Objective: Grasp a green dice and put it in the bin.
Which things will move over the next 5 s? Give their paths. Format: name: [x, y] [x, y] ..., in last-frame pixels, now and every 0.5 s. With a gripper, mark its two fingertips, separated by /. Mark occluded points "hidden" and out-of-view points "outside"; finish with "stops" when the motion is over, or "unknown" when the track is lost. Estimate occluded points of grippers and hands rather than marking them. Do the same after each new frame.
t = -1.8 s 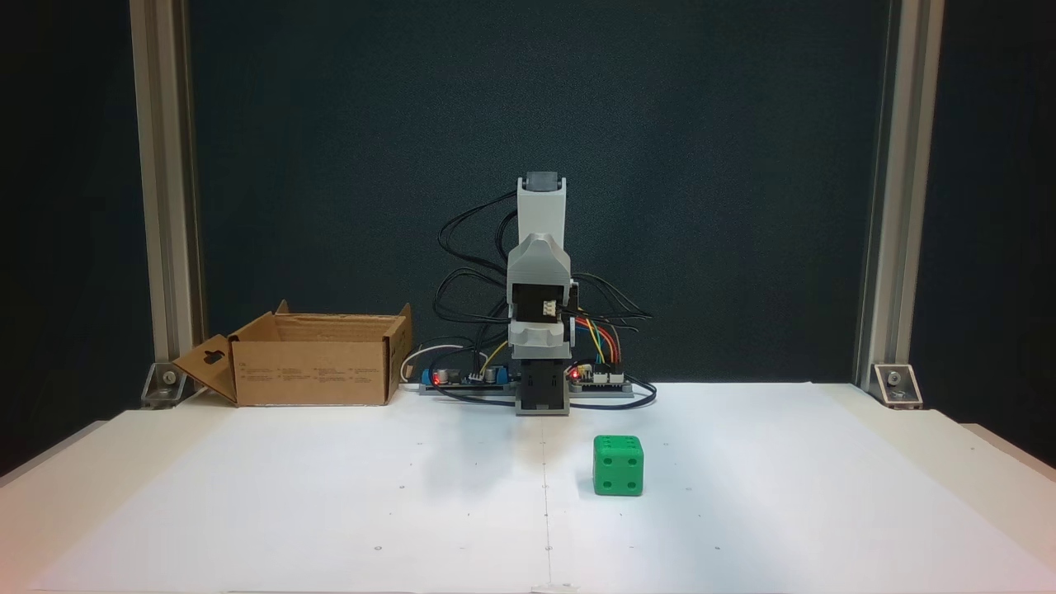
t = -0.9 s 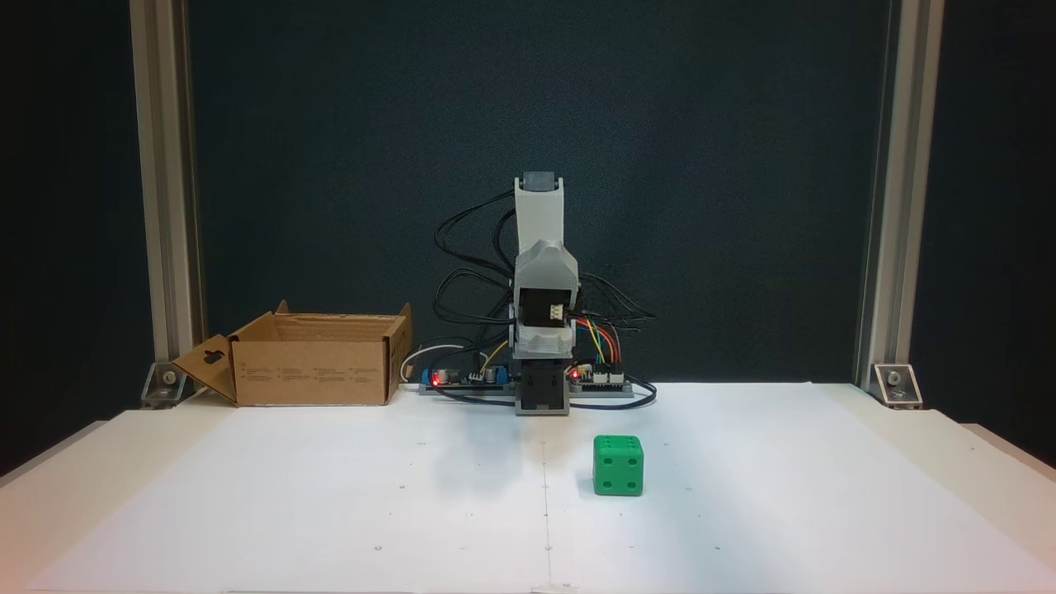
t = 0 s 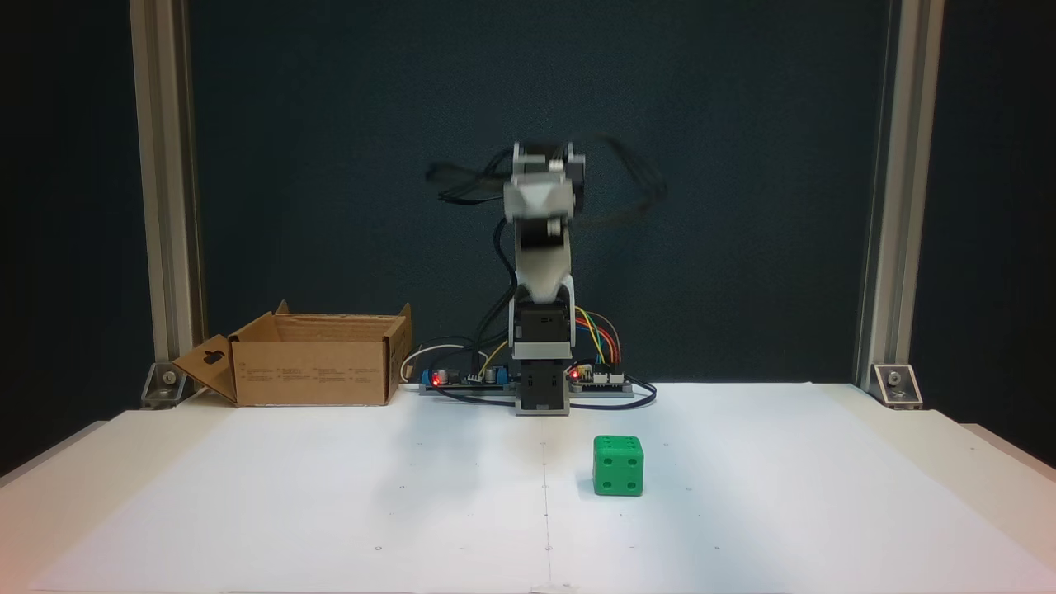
grey robot gripper: [536, 205]/[543, 300] [526, 300]/[546, 325] [558, 342]/[563, 350] [591, 378]/[584, 368] [615, 381]/[606, 370] [620, 338]/[612, 330] [614, 364]/[607, 354] [607, 389]/[602, 378] [608, 412]/[602, 398] [610, 431]/[604, 416] [608, 452]/[604, 435]

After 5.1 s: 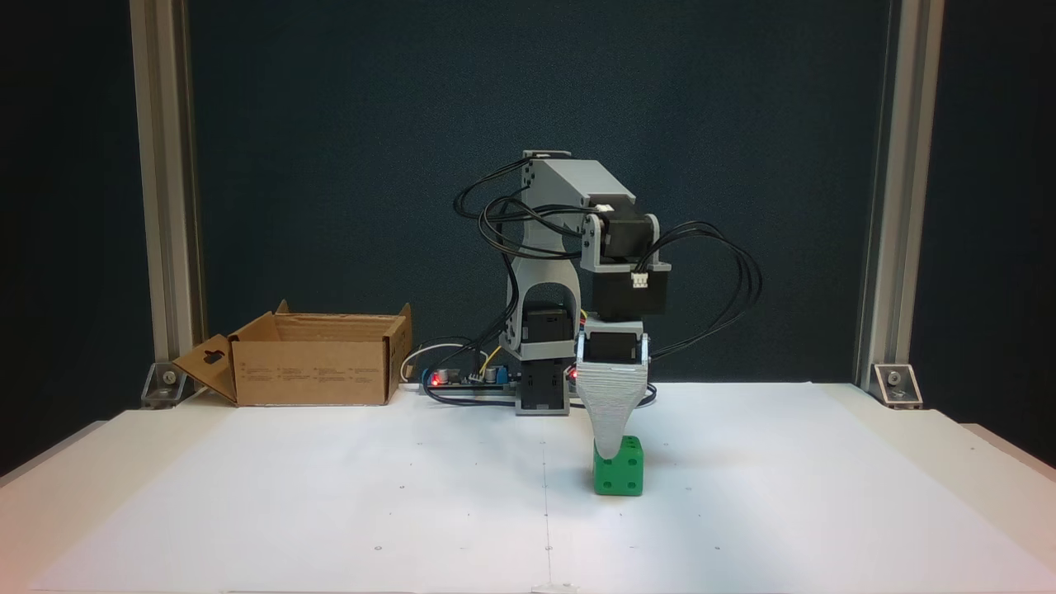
green dice: [619, 465] [619, 465] [619, 465] [618, 466] [615, 460] [603, 415] [590, 352] [526, 299] [398, 293] [328, 288] [322, 295]
grey robot gripper: [607, 457]/[604, 439] [618, 476]/[611, 454] [620, 490]/[612, 465] [617, 497]/[610, 471] [610, 488]/[605, 464] [597, 444]/[595, 422] [584, 379]/[584, 363] [508, 317]/[531, 310] [363, 303]/[417, 305] [297, 294]/[350, 302] [288, 294]/[341, 304]

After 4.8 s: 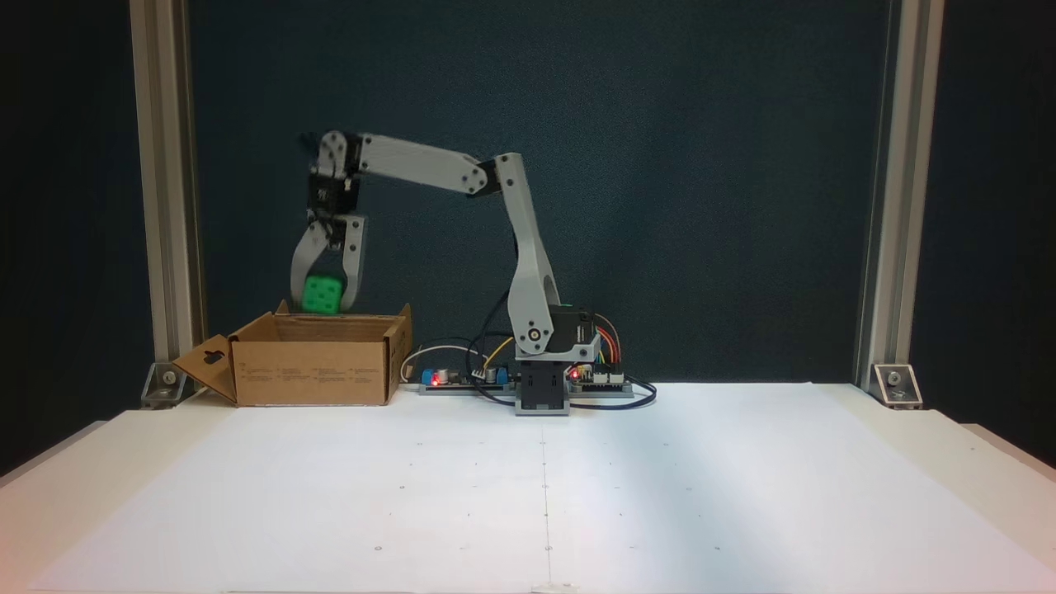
grey robot gripper: [295, 300]/[345, 307] [278, 285]/[335, 300] [261, 270]/[324, 293] [257, 239]/[324, 276] [403, 218]/[436, 267] [545, 256]/[544, 307] [542, 273]/[542, 340] [539, 227]/[539, 328] [535, 291]/[535, 392] [537, 336]/[536, 426] [538, 292]/[536, 384]

